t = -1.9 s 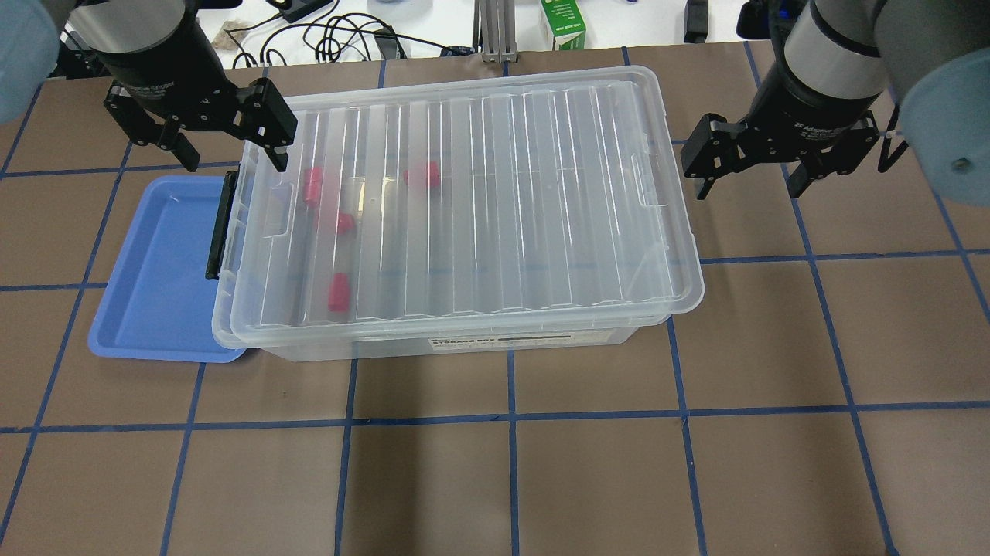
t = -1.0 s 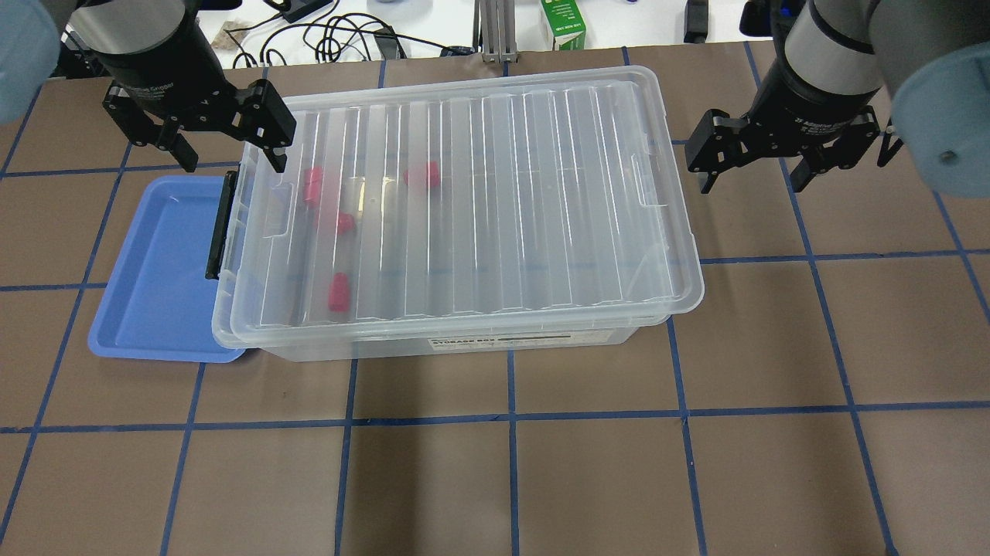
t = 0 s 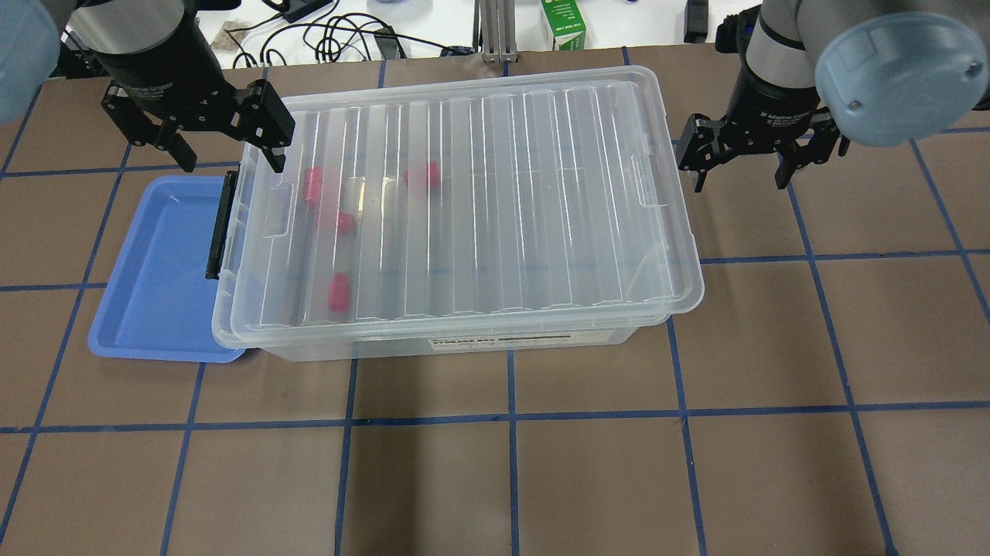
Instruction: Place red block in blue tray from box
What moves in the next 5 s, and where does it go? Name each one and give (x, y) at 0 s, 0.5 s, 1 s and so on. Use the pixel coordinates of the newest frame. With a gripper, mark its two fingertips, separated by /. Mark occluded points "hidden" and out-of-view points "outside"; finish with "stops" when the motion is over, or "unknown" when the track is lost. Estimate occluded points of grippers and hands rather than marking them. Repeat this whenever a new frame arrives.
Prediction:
clear plastic box lid: (459, 199) (459, 199) (459, 199) (459, 199) (462, 199) (479, 197) (511, 195) (557, 192) (574, 191) (615, 188) (621, 187)
robot's left gripper: (197, 167)/(279, 167) (197, 167)/(279, 167) (199, 169)/(280, 169) (199, 172)/(281, 172) (200, 173)/(282, 173) (201, 174)/(282, 174) (201, 174)/(282, 174) (206, 178)/(286, 178) (227, 203)/(302, 202) (259, 240)/(326, 241) (287, 262)/(348, 262)
robot's right gripper: (701, 188)/(778, 185) (682, 182)/(752, 181) (675, 185)/(743, 184) (668, 191)/(734, 191) (667, 194)/(732, 193) (679, 188)/(745, 188) (717, 179)/(784, 181) (761, 175)/(829, 180) (797, 176)/(867, 178) (826, 178)/(898, 178) (835, 165)/(908, 164)

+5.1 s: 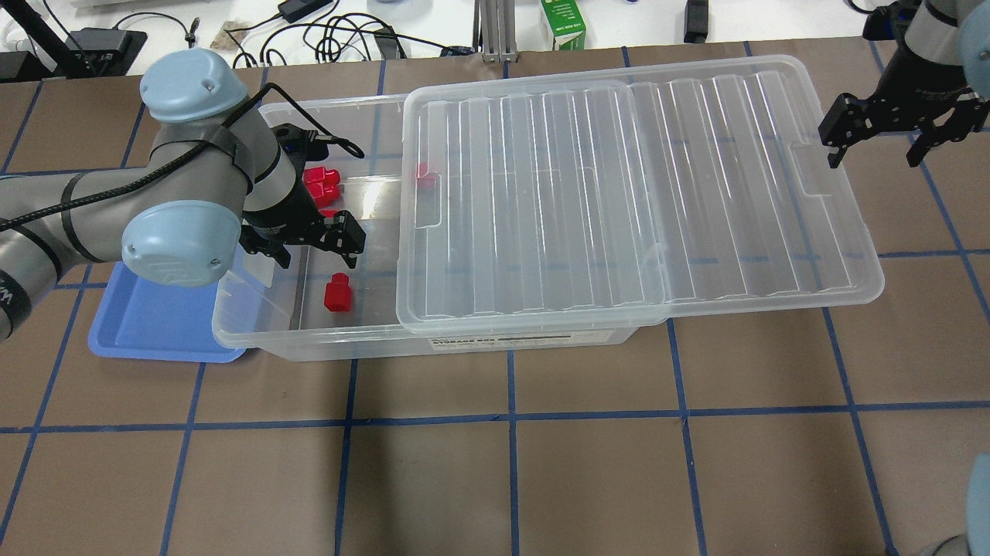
red block: (339, 292) (339, 292) (339, 292) (339, 292) (339, 292) (341, 291) (333, 277) (285, 262) (222, 247) (160, 233) (139, 243)
robot's left gripper: (290, 264)/(351, 263) (303, 283)/(361, 283) (311, 296)/(367, 296) (315, 298)/(369, 297) (320, 299)/(371, 298) (336, 297)/(358, 297) (330, 283)/(350, 283) (303, 250)/(326, 249) (238, 216)/(264, 217) (153, 225)/(175, 228) (131, 244)/(151, 248)
robot's right gripper: (834, 163)/(908, 162) (815, 145)/(888, 148) (821, 134)/(895, 138) (829, 126)/(906, 130) (855, 131)/(940, 132) (886, 133)/(982, 133) (861, 147)/(951, 151) (875, 135)/(969, 138) (876, 140)/(969, 143) (853, 126)/(933, 128) (887, 138)/(963, 141)

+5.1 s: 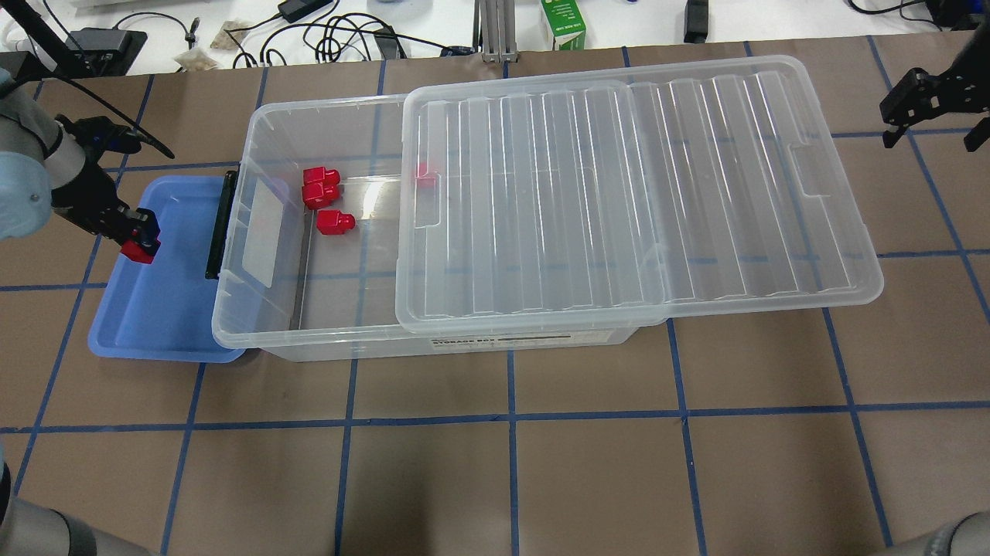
clear plastic box lid: (622, 187) (622, 187) (610, 188) (593, 188) (550, 191) (504, 194) (485, 195) (472, 196) stops
red block: (139, 246) (162, 265) (173, 271) stops
robot's left gripper: (133, 248)/(153, 251) (156, 267)/(174, 270) (151, 269)/(180, 273) (123, 248)/(164, 253) (108, 209)/(156, 216) (169, 182)/(230, 189) (237, 183)/(311, 189) (237, 175)/(315, 177) (224, 174)/(303, 174) stops
robot's right gripper: (889, 141)/(964, 145) (871, 163)/(941, 168) (834, 174)/(902, 176) (813, 177)/(879, 177) (773, 176)/(839, 174) (722, 177)/(788, 177) (696, 179)/(762, 180) (704, 155)/(775, 155) (706, 173)/(790, 175) (685, 204)/(769, 203) (690, 192)/(773, 191)

